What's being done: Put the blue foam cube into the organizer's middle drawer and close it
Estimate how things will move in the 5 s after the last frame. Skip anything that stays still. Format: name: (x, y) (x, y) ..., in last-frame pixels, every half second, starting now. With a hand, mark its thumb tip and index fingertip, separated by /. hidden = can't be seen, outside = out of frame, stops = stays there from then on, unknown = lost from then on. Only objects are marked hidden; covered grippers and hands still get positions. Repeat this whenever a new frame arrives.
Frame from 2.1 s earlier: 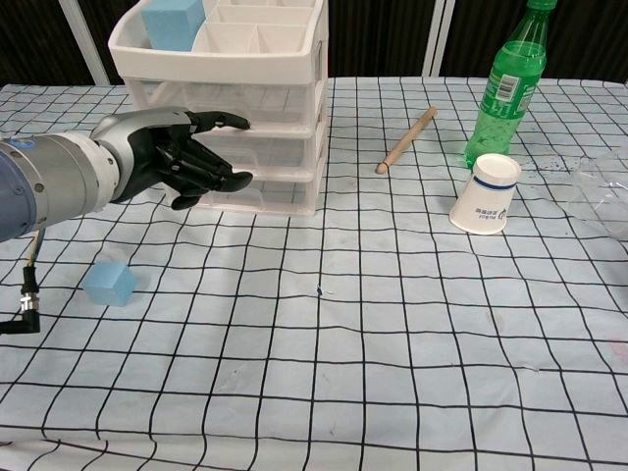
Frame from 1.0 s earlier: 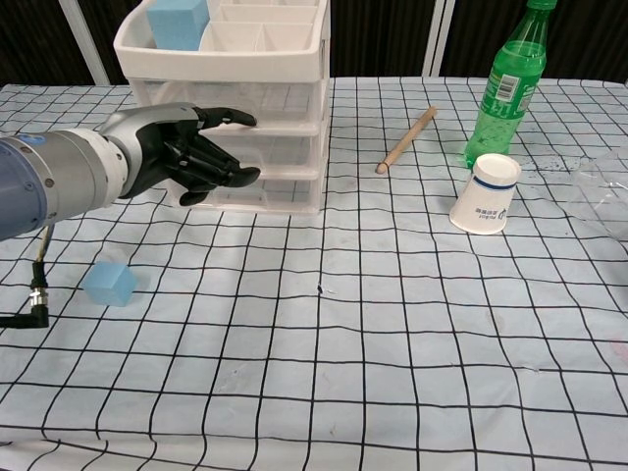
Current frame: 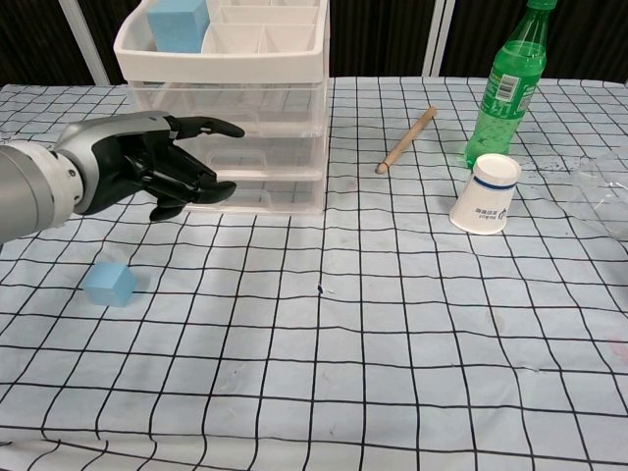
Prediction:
clear plastic drawer: (233, 102) (233, 102) (233, 102) (233, 102) (230, 106) (224, 114) (215, 124) (206, 133) stops
five-fingered robot hand: (234, 185)/(242, 134) (192, 171)/(225, 80) (175, 159)/(213, 76) (179, 152)/(214, 85) (184, 146)/(212, 98) (181, 145)/(205, 114) (163, 155)/(192, 124) (144, 169)/(179, 121) (126, 180)/(176, 72) (35, 162)/(85, 67) (0, 218)/(15, 152)

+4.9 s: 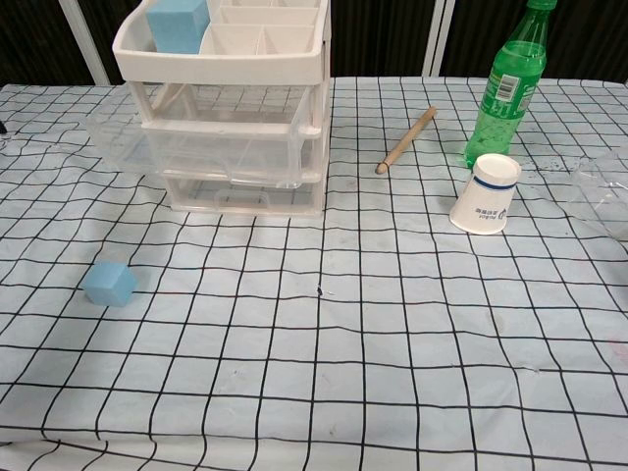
small blue foam cube: (109, 284) (109, 284) (109, 284) (109, 284) (114, 271) (136, 208) (207, 131) (220, 102) (208, 119) (201, 135) (201, 135)
five-fingered robot hand: (0, 201)/(5, 132) (2, 287)/(57, 229) (58, 302)/(105, 245) (86, 300)/(120, 262) (94, 277)/(119, 251) (111, 215)/(143, 183) (183, 136)/(213, 103) (200, 110)/(223, 75) (194, 105)/(216, 61) (170, 102)/(180, 71) (143, 178)/(148, 157)

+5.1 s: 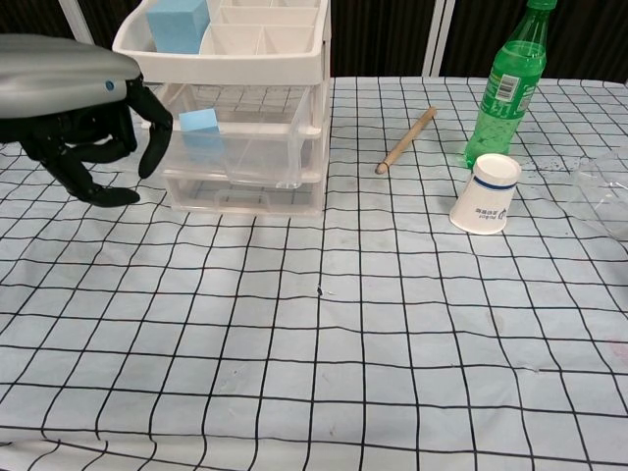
small blue foam cube: (201, 135) (201, 135) (201, 135) (207, 126) (215, 115) (221, 107) (227, 103) (229, 100) (232, 98) stops
clear plastic drawer: (204, 135) (204, 135) (204, 135) (210, 127) (218, 116) (224, 108) (230, 104) (232, 101) (234, 99) stops
five-fingered robot hand: (138, 197)/(143, 177) (173, 272)/(177, 254) (209, 265)/(216, 248) (225, 246)/(231, 229) (231, 225)/(234, 210) (234, 212)/(235, 198) (237, 206)/(240, 191) (238, 195)/(242, 181) (242, 189)/(244, 175) (236, 185)/(238, 172) (229, 194)/(237, 178)

